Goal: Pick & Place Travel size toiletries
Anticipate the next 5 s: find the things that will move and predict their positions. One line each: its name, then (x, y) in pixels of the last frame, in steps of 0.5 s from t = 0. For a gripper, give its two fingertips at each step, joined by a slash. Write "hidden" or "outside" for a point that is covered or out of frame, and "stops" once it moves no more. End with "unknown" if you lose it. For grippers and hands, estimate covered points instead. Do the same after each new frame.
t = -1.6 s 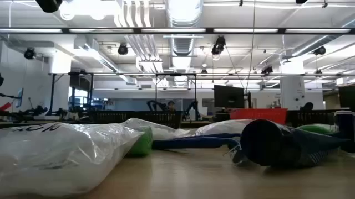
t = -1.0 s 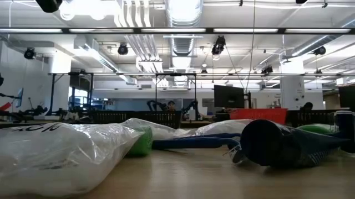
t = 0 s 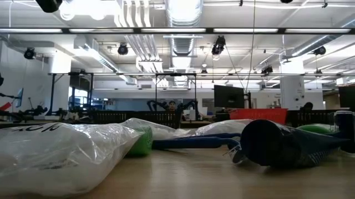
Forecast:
blue razor with clear cap: (317, 135) (317, 135) (317, 135) (317, 135) (317, 135) (322, 138) (323, 143) (298, 113) (273, 84) (260, 78) (261, 97)
robot's right gripper: outside outside/(262, 23) (244, 37)/(259, 78) (262, 60)/(276, 100) (256, 126)/(267, 132) (279, 150)/(283, 143) (286, 153)/(285, 149) (278, 119)/(278, 119) (247, 57)/(249, 57) (254, 81)/(255, 82) (247, 104)/(249, 104)

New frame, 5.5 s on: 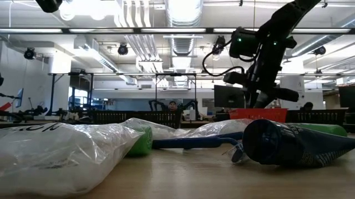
red plastic basket: (258, 119) (260, 119) (261, 118) (261, 118) (261, 118) (251, 119) (241, 119) stops
robot's right gripper: (247, 117)/(251, 118) (241, 112)/(252, 115) (259, 98)/(255, 107) (240, 82)/(237, 86) (273, 114)/(263, 112) (268, 124)/(267, 124) (247, 120)/(247, 120) (240, 107)/(233, 103) (269, 93)/(242, 95) (262, 110)/(238, 109) (259, 129)/(239, 126)

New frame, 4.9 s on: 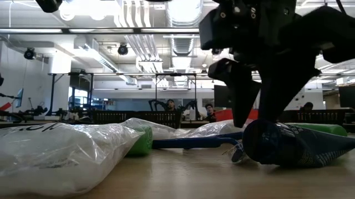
blue razor with clear cap: (223, 139) (225, 139) (231, 140) (233, 122) (228, 65) (236, 102) hidden hidden hidden hidden hidden
robot's left gripper: outside outside outside outside outside outside outside outside outside outside (101, 2)/outside
robot's right gripper: (261, 130)/(240, 127) (253, 146)/(237, 140) (249, 147)/(243, 145) (250, 111)/(249, 111) (224, 69)/(226, 69) (234, 105)/(237, 106) (222, 101)/(233, 103) (208, 87)/(222, 91) (208, 87)/(222, 91) (208, 86)/(220, 89) (208, 86)/(220, 89)

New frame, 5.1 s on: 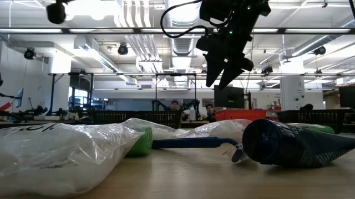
clear bag of cotton balls: hidden hidden hidden hidden hidden hidden hidden (44, 100) (116, 69) (116, 95) (127, 105)
robot's left gripper: (108, 7)/(109, 5) (131, 55)/(137, 44) (81, 66)/(78, 48) outside outside outside outside outside (104, 63)/(104, 62) (106, 91)/(106, 91) (119, 104)/(119, 104)
robot's right gripper: (208, 86)/(219, 89) (218, 90)/(229, 91) (218, 88)/(230, 89) (217, 88)/(229, 89) (217, 87)/(229, 89) (217, 87)/(229, 89) (218, 87)/(228, 89) (217, 86)/(227, 87) (214, 72)/(226, 74) stops

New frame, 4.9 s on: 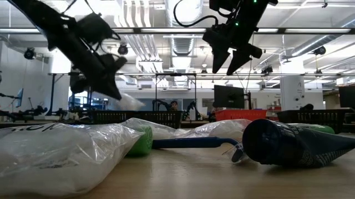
clear bag of cotton balls: (125, 103) (132, 110) stops
clear bag of cotton balls: (151, 132) (151, 132) (151, 132) (151, 132) (151, 132) (151, 132) (152, 124) (153, 114) (158, 77) (126, 86) (122, 105)
robot's left gripper: (119, 100)/(119, 100) (123, 111)/(124, 111) (120, 105)/(126, 104) (132, 73)/(135, 63) (116, 103)/(119, 92) (121, 128)/(129, 109) (123, 140)/(130, 122) (123, 132)/(124, 129) (144, 76)/(145, 75) (110, 83)/(110, 83) (115, 107)/(116, 107)

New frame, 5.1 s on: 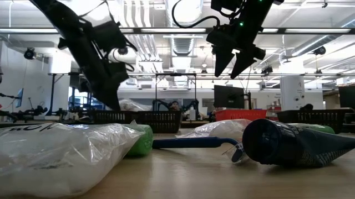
green bottle: (116, 140) (116, 140) (116, 140) (116, 140) (116, 140) (116, 140) (116, 140) (116, 140) (121, 140) (125, 142) (125, 142)
robot's left gripper: (116, 111)/(117, 111) (114, 107)/(119, 107) (108, 90)/(115, 87) (112, 73)/(117, 67) (106, 68)/(107, 56) (103, 66)/(101, 54) (90, 68)/(88, 53) (48, 88)/(46, 62) (57, 139)/(58, 121) (57, 151)/(45, 141) (59, 128)/(47, 109)
robot's right gripper: (217, 76)/(231, 78) (218, 77)/(231, 78) (218, 77)/(231, 79) (256, 91)/(248, 94) (248, 86)/(253, 92) (240, 83)/(259, 92) (250, 83)/(261, 92) (269, 80)/(262, 89) (266, 80)/(259, 88) (263, 78)/(256, 87) (259, 77)/(252, 87)

